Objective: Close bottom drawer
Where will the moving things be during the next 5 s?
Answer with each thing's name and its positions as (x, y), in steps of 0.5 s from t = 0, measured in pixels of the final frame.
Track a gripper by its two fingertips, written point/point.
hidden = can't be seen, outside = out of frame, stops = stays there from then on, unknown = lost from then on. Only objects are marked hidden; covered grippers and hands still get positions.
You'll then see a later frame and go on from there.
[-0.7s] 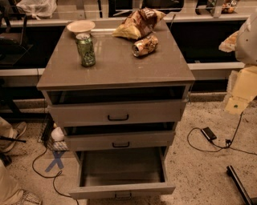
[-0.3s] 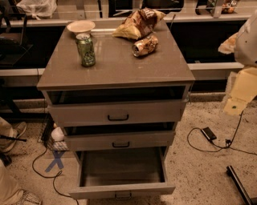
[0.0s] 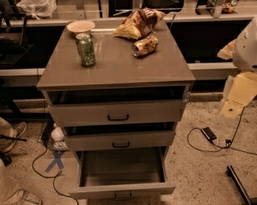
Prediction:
robot gripper with yellow fingers: (223, 118)/(218, 55) (188, 142)/(183, 122) (172, 153)/(168, 148) (164, 161)/(160, 157) (150, 173)/(147, 169) (142, 182)/(140, 178) (142, 184)/(140, 180) (145, 191)/(143, 188) (147, 199)/(145, 196) (147, 203)/(145, 203) (145, 203)/(144, 203)

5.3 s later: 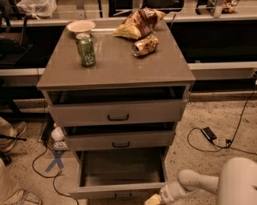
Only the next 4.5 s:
gray drawer with black handle: (122, 175) (122, 173) (122, 170) (122, 169) (122, 167) (122, 164) (122, 160) (122, 157) stops
robot gripper with yellow fingers: (146, 203)/(144, 203) (147, 200)/(146, 197) (147, 196)/(145, 193) (147, 193)/(145, 190) (147, 185)/(147, 182) (147, 182)/(146, 179) (145, 175)/(144, 172) (144, 170)/(144, 167) (145, 163)/(145, 161) (147, 164)/(147, 161)

